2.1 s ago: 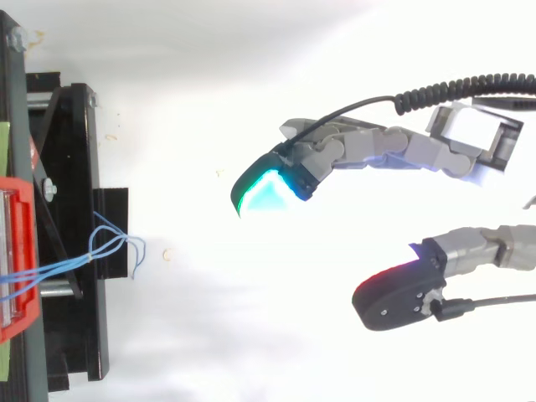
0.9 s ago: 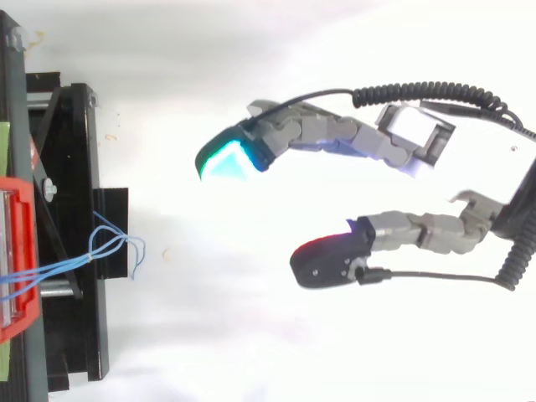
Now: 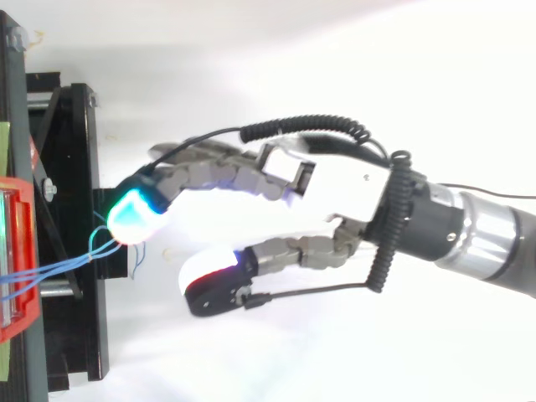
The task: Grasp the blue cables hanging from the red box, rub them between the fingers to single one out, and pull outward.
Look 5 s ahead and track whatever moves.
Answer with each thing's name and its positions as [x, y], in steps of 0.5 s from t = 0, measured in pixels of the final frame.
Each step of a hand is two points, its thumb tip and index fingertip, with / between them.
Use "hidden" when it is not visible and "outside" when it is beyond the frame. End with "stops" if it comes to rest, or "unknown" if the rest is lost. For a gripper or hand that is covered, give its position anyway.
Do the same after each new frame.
blue cable bundle: [84, 260] [74, 273] [84, 268] [85, 293] [86, 319] [87, 336] [88, 337] [89, 334] [89, 331] [90, 330] [95, 334]
robot hand: [183, 288]/[119, 238] [147, 313]/[75, 258] [142, 281]/[75, 236] [137, 317]/[74, 266] [131, 352]/[73, 297] [128, 377]/[73, 320] [130, 376]/[72, 323] [135, 361]/[67, 313] [138, 347]/[65, 303] [140, 337]/[63, 297] [140, 351]/[60, 312]

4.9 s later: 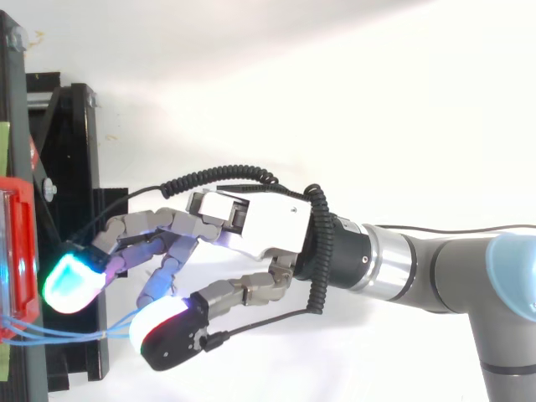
blue cable bundle: [94, 333] [102, 338] [112, 335] [121, 342] [124, 351] [122, 354] [114, 366] [106, 376] [110, 370] [116, 360] [121, 353]
robot hand: [137, 347]/[59, 308] [152, 370]/[66, 327] [165, 381]/[87, 334] [170, 395]/[104, 349] [169, 400]/[109, 360] [154, 400]/[115, 363] [131, 400]/[109, 371] [115, 400]/[90, 379] [117, 400]/[77, 385] [126, 400]/[93, 385] [138, 400]/[128, 374]

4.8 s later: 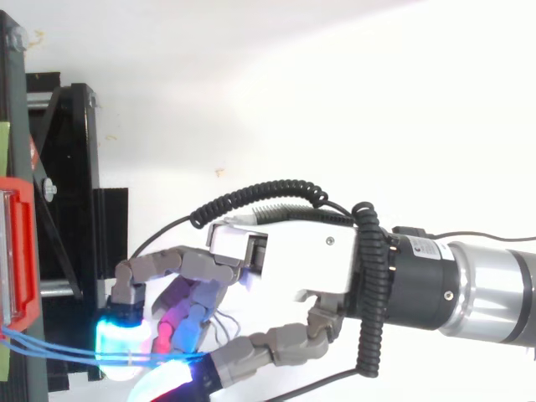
blue cable bundle: [117, 354] [127, 351] [129, 350] [131, 349] [131, 347] [130, 347] [123, 357] [125, 353] [126, 347] [137, 345] [129, 318]
robot hand: [132, 400]/[119, 377] [147, 400]/[140, 371] [138, 385]/[138, 371] [133, 380]/[128, 375] [143, 397]/[127, 372] [137, 387]/[133, 374] [154, 398]/[132, 391] [152, 400]/[131, 391] [140, 392]/[137, 387] [176, 400]/[151, 389] [177, 372]/[179, 337]

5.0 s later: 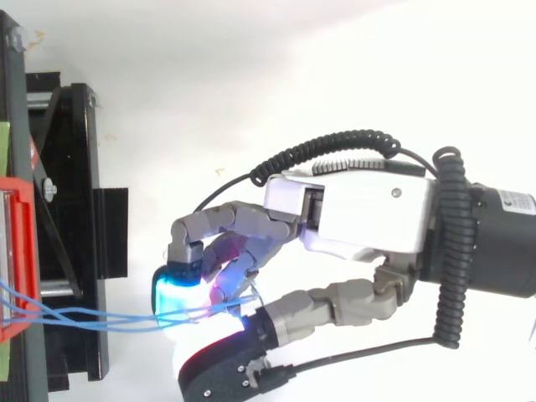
blue cable bundle: [129, 318] [134, 313] [131, 318] [134, 320] [144, 325] [144, 337] [141, 328] [139, 321] [137, 305] [134, 287] [137, 286]
robot hand: [177, 372]/[179, 337] [193, 362]/[188, 334] [198, 362]/[178, 344] [193, 375]/[184, 347] [195, 381]/[194, 358] [224, 399]/[205, 380] [217, 400]/[212, 381] [214, 399]/[213, 374] [203, 375]/[208, 353] [190, 344]/[202, 329] [204, 354]/[202, 322]

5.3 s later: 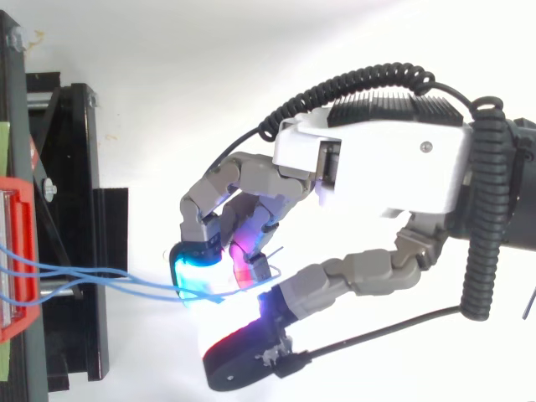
blue cable bundle: [137, 285] [134, 281] [138, 286] [133, 280] [135, 280] [130, 281] [123, 277] [123, 274] [121, 274] stops
robot hand: [201, 353]/[204, 320] [196, 340]/[208, 319] [214, 360]/[206, 323] [200, 353]/[212, 319] [201, 341]/[216, 316] [213, 351]/[211, 314] [188, 312]/[211, 307] [205, 338]/[213, 308] [217, 351]/[205, 313] [211, 353]/[206, 316] [206, 352]/[207, 318]

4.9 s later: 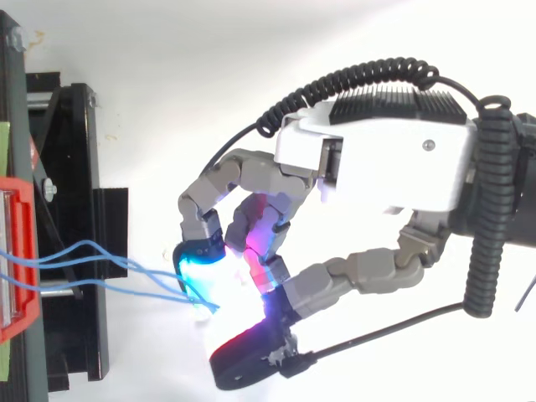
blue cable bundle: [121, 277] [114, 273] [107, 269] [100, 265] [106, 270] [100, 276] [99, 283] [104, 283] [105, 285] [113, 285] [116, 289]
robot hand: [207, 354]/[208, 318] [201, 345]/[204, 317] [195, 336]/[201, 317] [188, 327]/[198, 316] [175, 317]/[193, 328] [176, 367]/[191, 347] [180, 385]/[183, 362] [186, 376]/[185, 365] [192, 377]/[188, 367] [198, 384]/[192, 367] [210, 390]/[205, 369]

